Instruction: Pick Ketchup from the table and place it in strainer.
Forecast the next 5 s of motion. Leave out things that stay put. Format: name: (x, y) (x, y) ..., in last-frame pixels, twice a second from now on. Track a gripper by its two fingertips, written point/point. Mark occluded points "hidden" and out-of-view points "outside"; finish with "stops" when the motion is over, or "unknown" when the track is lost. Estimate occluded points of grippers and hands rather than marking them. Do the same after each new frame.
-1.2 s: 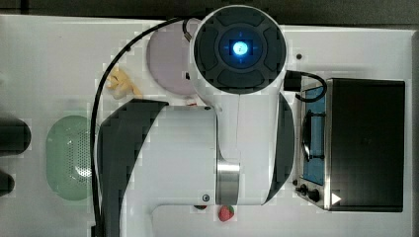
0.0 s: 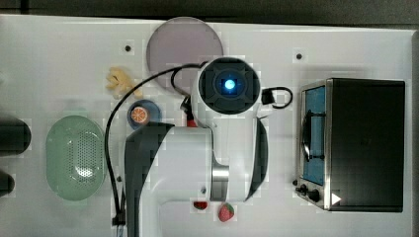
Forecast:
red ketchup bottle: (193, 135) hidden (193, 135) (193, 135) (195, 136) (196, 139) (191, 141) (169, 135) (143, 132) (91, 150) (75, 155)
gripper: (230, 131)/(197, 114) (222, 133)/(188, 134) (223, 137)/(192, 141) (218, 140)/(190, 145) (217, 141)/(191, 145) (212, 138)/(194, 141) (215, 152)/(196, 156) (210, 138)/(184, 141) (156, 146)/(130, 148) (102, 162)/(78, 164) (75, 171)/(52, 170)

